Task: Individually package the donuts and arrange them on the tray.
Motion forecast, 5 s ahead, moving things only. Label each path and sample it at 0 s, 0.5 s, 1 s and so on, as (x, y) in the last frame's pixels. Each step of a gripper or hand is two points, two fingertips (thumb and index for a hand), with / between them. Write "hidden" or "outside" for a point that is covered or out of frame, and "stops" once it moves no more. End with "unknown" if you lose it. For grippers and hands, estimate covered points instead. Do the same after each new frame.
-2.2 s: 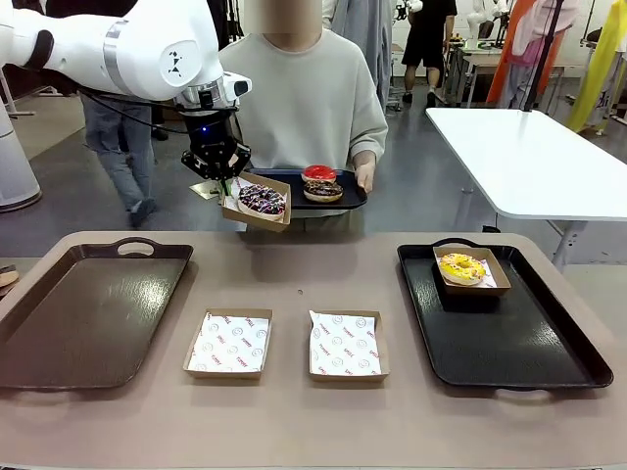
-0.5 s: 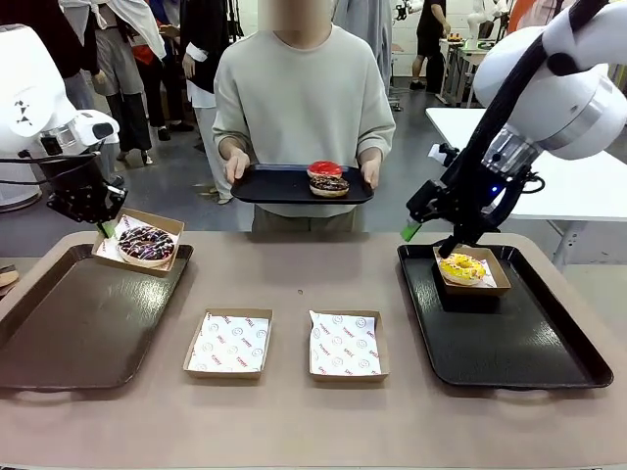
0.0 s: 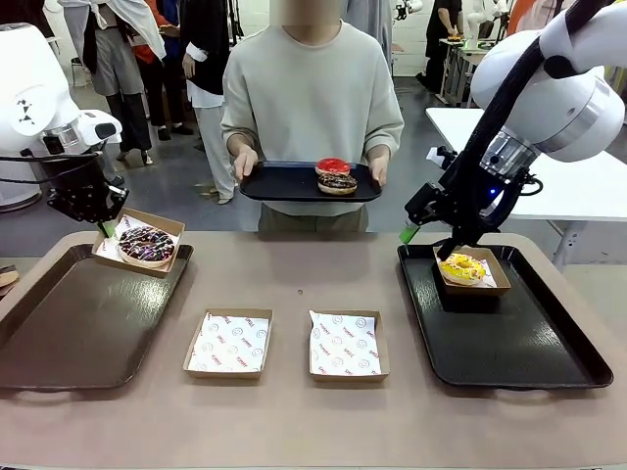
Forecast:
chocolate donut with pastel sprinkles: (146, 247) (146, 247) (137, 258) (134, 262) (130, 267) (128, 271) (128, 273) (131, 273) stops
paper-lined cardboard box: (139, 242) (139, 242) (129, 253) (126, 258) (124, 262) (122, 266) (122, 269) (124, 270) stops
robot's left gripper: (108, 234)/(108, 234) (108, 234)/(107, 234) (99, 247)/(99, 247) (94, 257)/(93, 257) (95, 258)/(94, 258) (95, 258)/(94, 259) (94, 262)/(93, 262) (96, 262)/(95, 263) (103, 261)/(102, 261) (114, 257)/(90, 258) (114, 258)/(89, 259)
robot's right gripper: (440, 258)/(404, 241) (441, 258)/(405, 241) (431, 278)/(388, 272) (422, 304)/(376, 301) (404, 325)/(356, 322) (404, 325)/(356, 322) (408, 330)/(359, 325) (418, 348)/(368, 342) (412, 347)/(363, 341) (385, 349)/(383, 349) (386, 349)/(380, 348)

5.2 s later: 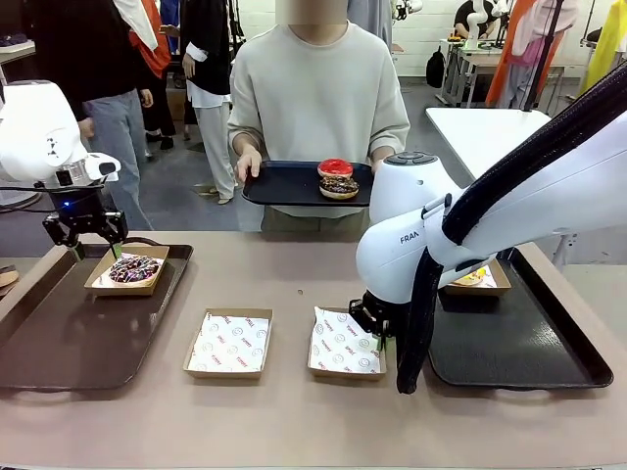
paper-lined cardboard box: (347, 344) (347, 330) (352, 281) (355, 242) (340, 233) (335, 231) stops
red glazed donut: (335, 169) (335, 169) (335, 170) (333, 171) (331, 174) (318, 159) (321, 187) (330, 228) stops
dark chocolate donut with small sprinkles: (339, 188) (339, 188) (340, 188) (338, 189) (336, 192) (334, 192) (335, 190) (336, 189) (333, 191) (323, 197) (322, 199)
small black serving tray: (312, 183) (312, 183) (312, 184) (312, 186) (310, 189) (310, 189) (311, 188) (312, 188) (306, 190) (295, 194) (293, 197)
hand on the left: (255, 176)/(243, 182) (254, 175)/(242, 184) (266, 169)/(257, 180) (321, 160)/(336, 151) (323, 175)/(345, 170) (305, 164)/(332, 158) (305, 190)/(336, 185) (318, 212)/(342, 212) (261, 185)/(254, 200) (235, 187)/(224, 196) (232, 191)/(223, 197)
hand on the right: (377, 180)/(384, 187) (377, 180)/(384, 187) (377, 180)/(384, 187) (375, 181)/(382, 188) (374, 184)/(381, 191) (373, 184)/(380, 191) (375, 183)/(382, 190) (375, 184)/(382, 190) (371, 185)/(377, 192) (360, 188)/(367, 195) (358, 191)/(364, 197)
robot's left gripper: (116, 257)/(84, 259) (124, 247)/(83, 253) (86, 208)/(63, 241) (6, 218)/(10, 264) outside stops
robot's right gripper: (384, 348)/(381, 348) (382, 340)/(381, 340) (393, 276)/(392, 276) (391, 239)/(390, 239) (373, 227)/(373, 227) (366, 228)/(366, 228) stops

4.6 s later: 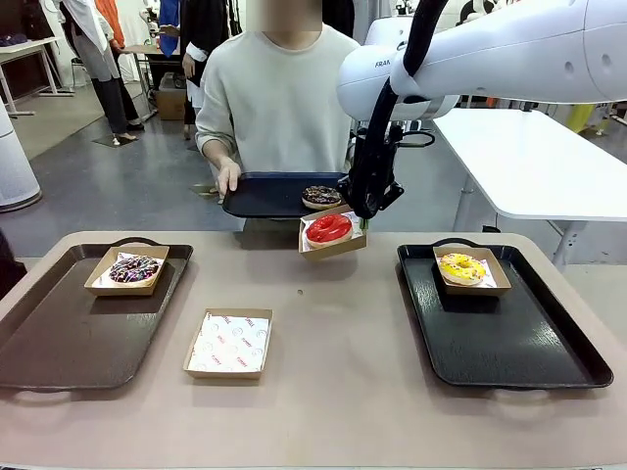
paper-lined cardboard box: (333, 232) (333, 232) (348, 232) (408, 244) (460, 273) (473, 290) (480, 300) (480, 299) (480, 298) (480, 298) (485, 312)
red glazed donut: (328, 231) (328, 231) (343, 232) (401, 243) (450, 273) (462, 291) (469, 301) (469, 300) (469, 299) (469, 299) (475, 312)
dark chocolate donut with small sprinkles: (321, 198) (322, 200) (329, 196) (337, 193) (343, 193) stops
small black serving tray: (293, 195) (293, 198) (301, 193) (311, 189) (316, 189) stops
hand on the left: (233, 189)/(223, 195) (232, 192)/(222, 198) (241, 186)/(230, 191) (250, 181)/(239, 187) (255, 180)/(245, 185) stops
hand on the right: (358, 189)/(364, 196) (358, 191)/(364, 198) (366, 187)/(372, 194) (376, 186)/(384, 193) (382, 186)/(389, 194) stops
robot's left gripper: outside outside outside (45, 207)/(25, 249) (119, 238)/(83, 266) (172, 272)/(130, 290) (201, 301)/(156, 310) (217, 333)/(171, 331) stops
robot's right gripper: (364, 227)/(363, 227) (364, 227)/(363, 227) (369, 224)/(368, 224) (447, 237)/(446, 237) (494, 269)/(493, 268) (511, 290)/(510, 290) (513, 296)/(512, 296) (513, 294)/(512, 294) (513, 294)/(512, 294) (513, 294)/(512, 294) (516, 302)/(515, 302)

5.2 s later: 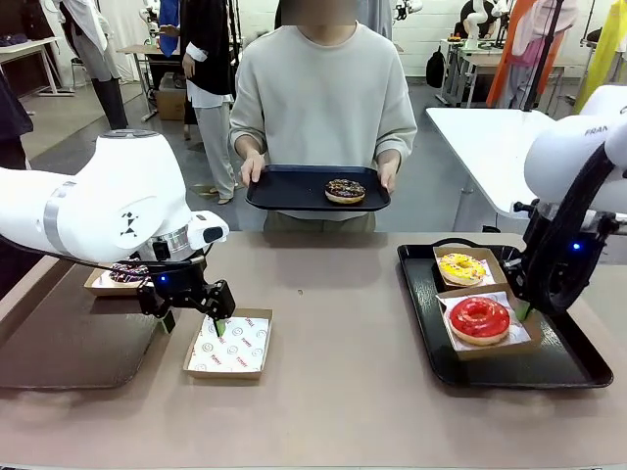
paper-lined cardboard box: (488, 321) (484, 328) (481, 332) (480, 332) stops
paper-lined cardboard box: (229, 344) (229, 344) (229, 344) (229, 344) (230, 344) (231, 344) (233, 344) (242, 318) (262, 268) (285, 235) (302, 238)
red glazed donut: (479, 320) (475, 328) (470, 332) stops
hand on the left: (255, 180)/(246, 186) (254, 181)/(246, 187) (254, 181)/(245, 187) (252, 180)/(245, 186) (252, 179)/(245, 185) (252, 177)/(244, 184) (253, 176)/(244, 182) (252, 173)/(243, 181) (250, 171)/(242, 179) (272, 160)/(264, 169) (319, 171)/(331, 166)
robot's left gripper: (220, 332)/(173, 329) (225, 329)/(177, 326) (226, 333)/(178, 330) (225, 335)/(177, 333) (208, 340)/(199, 339) (212, 339)/(195, 338) (204, 337)/(203, 337) (209, 326)/(209, 326) (224, 257)/(223, 257) (252, 224)/(252, 224) (270, 230)/(270, 230)
robot's right gripper: (523, 315)/(522, 315) (523, 330)/(522, 330) (514, 332)/(513, 332) (511, 334)/(510, 334) (524, 335)/(499, 329) (529, 335)/(493, 326) (537, 332)/(489, 319) (535, 320)/(491, 302) (597, 279)/(580, 237) outside outside

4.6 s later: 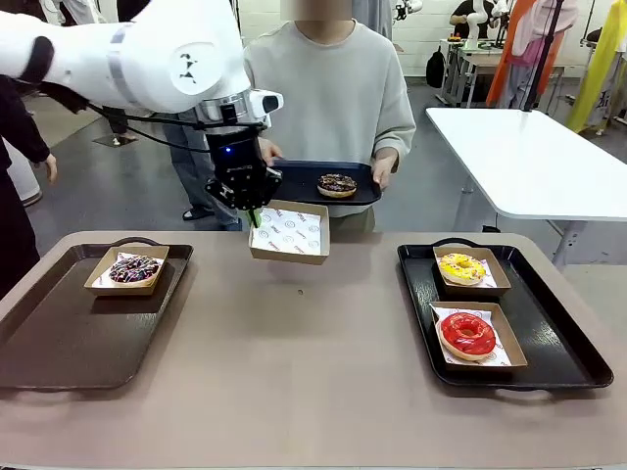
paper-lined cardboard box: (289, 232) (305, 239) (304, 240) (304, 240) (304, 240) (304, 242) (304, 242) (304, 243) (266, 249) (203, 260) (140, 271)
dark chocolate donut with small sprinkles: (336, 185) (334, 185) (333, 185) (327, 202) (308, 239) (308, 245) (308, 245) (308, 246) (271, 253) (210, 265) (150, 277)
small black serving tray: (311, 182) (308, 182) (308, 182) (314, 184) (320, 186) (325, 187) (325, 189) (312, 193) (315, 192) (335, 187) (355, 182)
hand on the left: (280, 157)/(271, 166) (328, 174)/(346, 166) (321, 191)/(354, 185) (313, 206)/(347, 197) (302, 238)/(334, 236) (331, 222)/(319, 235) (297, 185)/(288, 194) (252, 182)/(243, 188) (253, 183)/(246, 190) (272, 182)/(268, 191) (292, 181)/(289, 192)
hand on the right: (376, 180)/(383, 187) (373, 179)/(381, 187) (373, 180)/(381, 187) (379, 181)/(387, 188) (384, 183)/(392, 191) (391, 186)/(398, 193) (389, 189)/(396, 196) (376, 191)/(383, 199) (375, 187)/(384, 193) (387, 177)/(397, 181) (399, 167)/(410, 170)
robot's left gripper: (256, 223)/(255, 223) (272, 230)/(271, 230) (271, 230)/(270, 230) (271, 230)/(270, 230) (271, 230)/(270, 230) (271, 230)/(270, 230) (271, 230)/(270, 230) (271, 230)/(270, 230) (265, 224)/(264, 224) (174, 216)/(174, 216) (97, 253)/(96, 253)

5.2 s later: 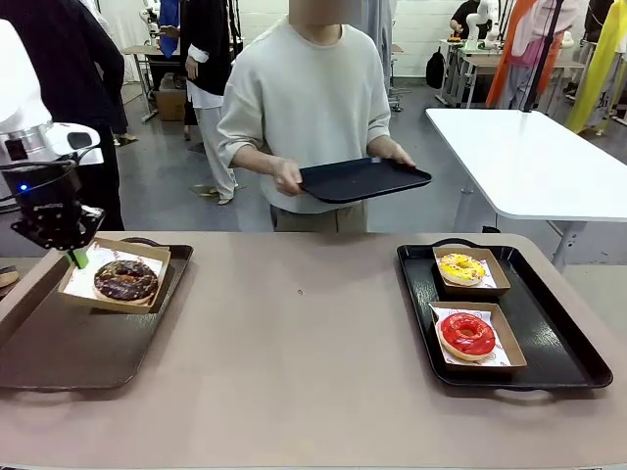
paper-lined cardboard box: (115, 275) (110, 279) (109, 280) (84, 294) (77, 314) (90, 326) (93, 330) stops
dark chocolate donut with small sprinkles: (125, 282) (120, 287) (118, 288) (94, 303) (87, 322) (99, 332) stops
small black serving tray: (362, 180) (412, 165) (457, 160) (502, 163) (529, 169) (537, 176) stops
hand on the left: (300, 181)/(298, 193) (373, 174)/(374, 183) (444, 175)/(444, 183) (505, 180)/(506, 187) (543, 185)/(542, 193) (554, 190)/(551, 199) stops
hand on the right: (404, 163)/(415, 165) (430, 143)/(440, 147) (450, 136)/(461, 139) (475, 145)/(482, 142) (497, 152)/(503, 148) (505, 158)/(511, 154) stops
robot's left gripper: (80, 265)/(80, 265) (74, 270)/(73, 270) (74, 270)/(74, 270) (51, 287)/(50, 287) (41, 304)/(41, 304) (60, 319)/(59, 319) (71, 317)/(57, 318) (80, 306)/(42, 310) (81, 304)/(32, 310) (66, 238)/(29, 265) outside

